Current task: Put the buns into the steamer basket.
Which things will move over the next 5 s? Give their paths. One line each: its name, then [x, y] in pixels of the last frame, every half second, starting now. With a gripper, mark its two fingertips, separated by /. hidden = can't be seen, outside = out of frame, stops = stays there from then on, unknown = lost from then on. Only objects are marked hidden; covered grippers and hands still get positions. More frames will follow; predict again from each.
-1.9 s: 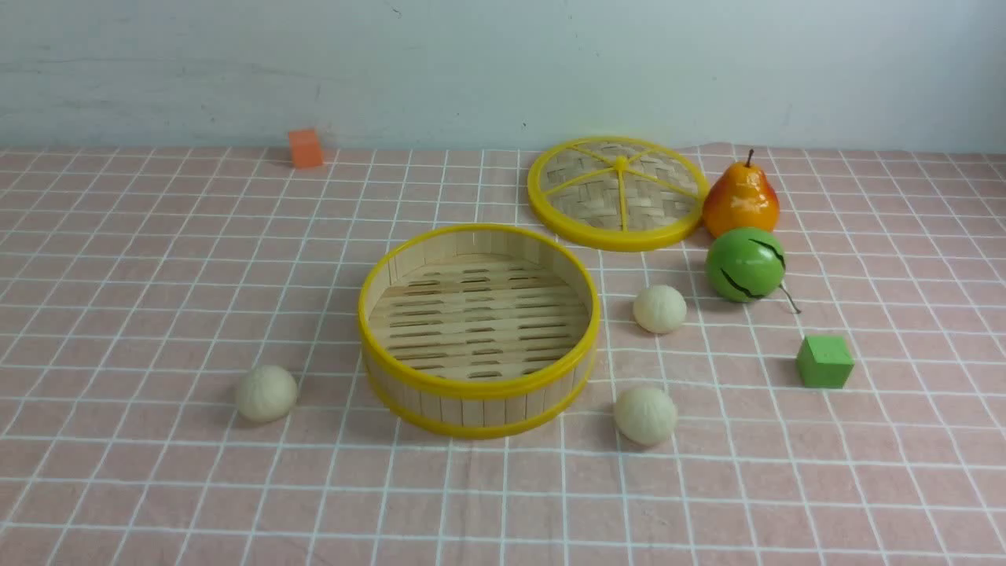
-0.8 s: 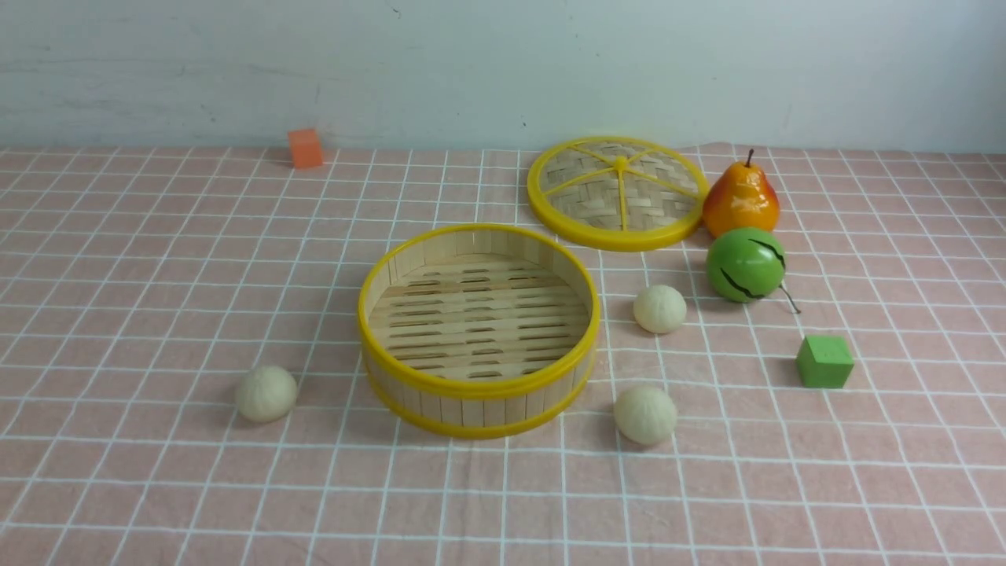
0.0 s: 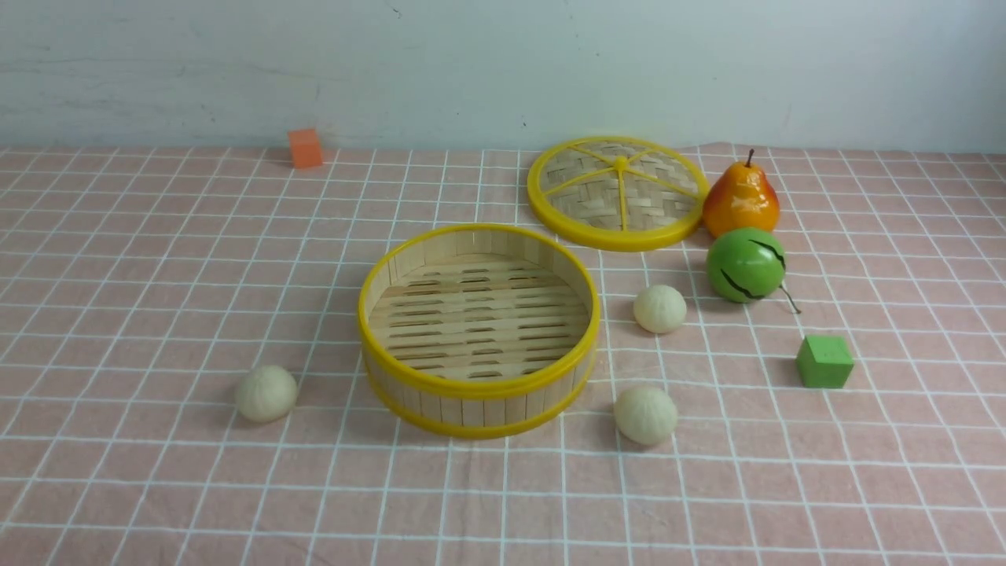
white bun: [266, 393] [266, 393] [266, 393] [266, 393] [266, 394] [376, 278] [417, 311] [420, 322] stops
white bun: [644, 414] [644, 414] [644, 414] [644, 414] [644, 414] [644, 414] [644, 414] [644, 414] [644, 420] [536, 269] [501, 317]
robot's left gripper: outside outside [22, 185]/[22, 185] [287, 334]/[292, 333] [243, 376]/[288, 369] [354, 254]/[355, 254] [413, 318]/[449, 325] [262, 171]/[320, 177] [32, 485]/[46, 486] [40, 556]/[52, 557] [46, 554]/[59, 555]
robot's right gripper: outside outside outside [928, 561]/[930, 560] [924, 553]/[926, 552] [918, 543]/[922, 541] [903, 552]/[908, 550] [691, 404]/[723, 389] [642, 419]/[662, 409] [544, 262]/[546, 260] [485, 342]/[520, 315]

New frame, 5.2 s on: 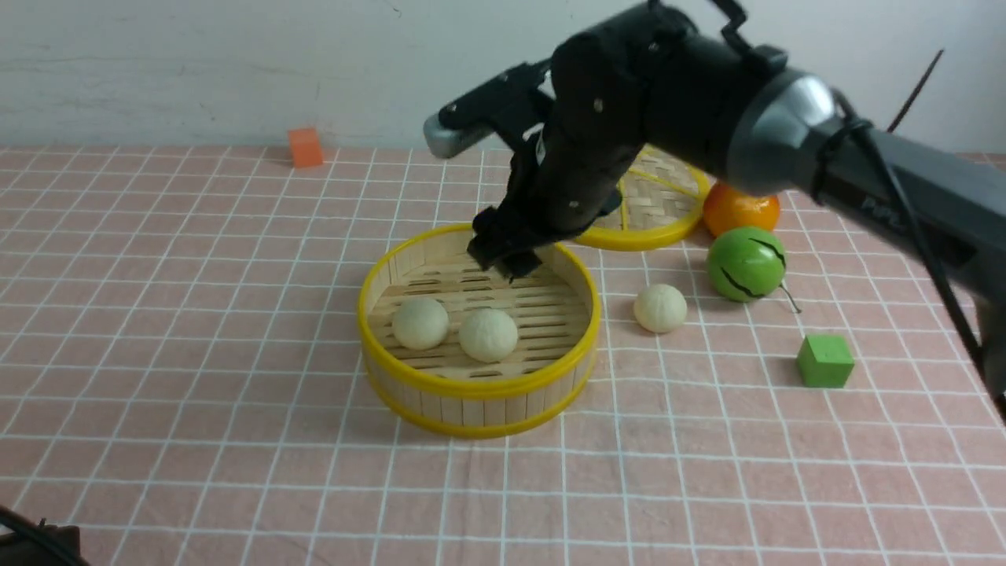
white bun: [660, 308] [660, 308] [617, 255] [566, 259] [515, 280] [505, 285] stops
robot's left gripper: [51, 547]/[63, 548] [41, 538]/[54, 540] [38, 539]/[54, 541] [36, 537]/[54, 539] [25, 529]/[45, 532] [25, 529]/[44, 532] [23, 529]/[45, 532] [21, 529]/[45, 533] [19, 530]/[46, 534] [16, 530]/[46, 535] [19, 549]/[48, 554]
robot's right gripper: [502, 266]/[557, 227] [649, 284]/[689, 271] [641, 264]/[643, 263] [501, 274]/[505, 270] [499, 187]/[556, 154] outside [881, 397]/[882, 396] outside outside outside outside

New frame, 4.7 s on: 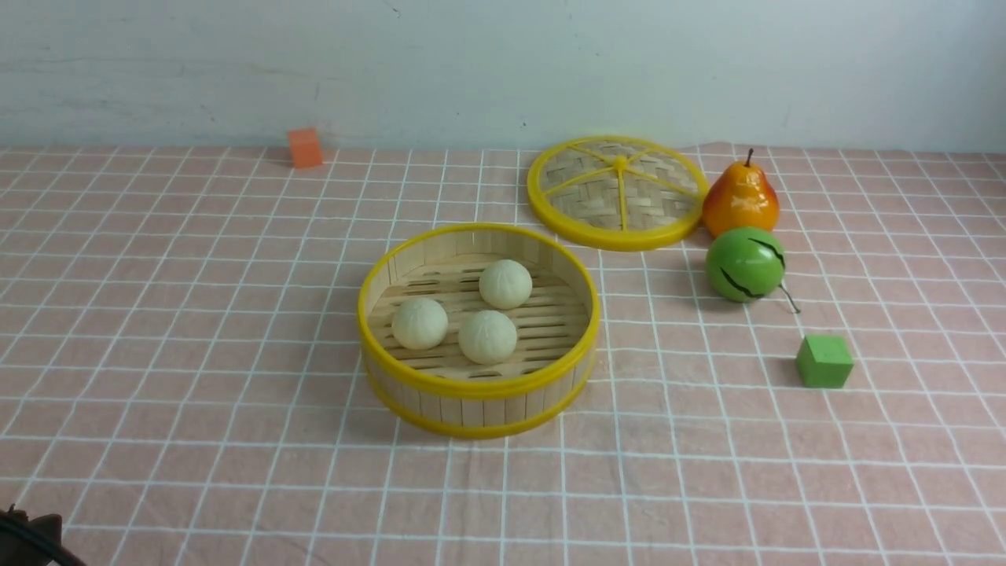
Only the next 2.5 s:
robot's left gripper: [16, 530]/[46, 535] outside outside stops

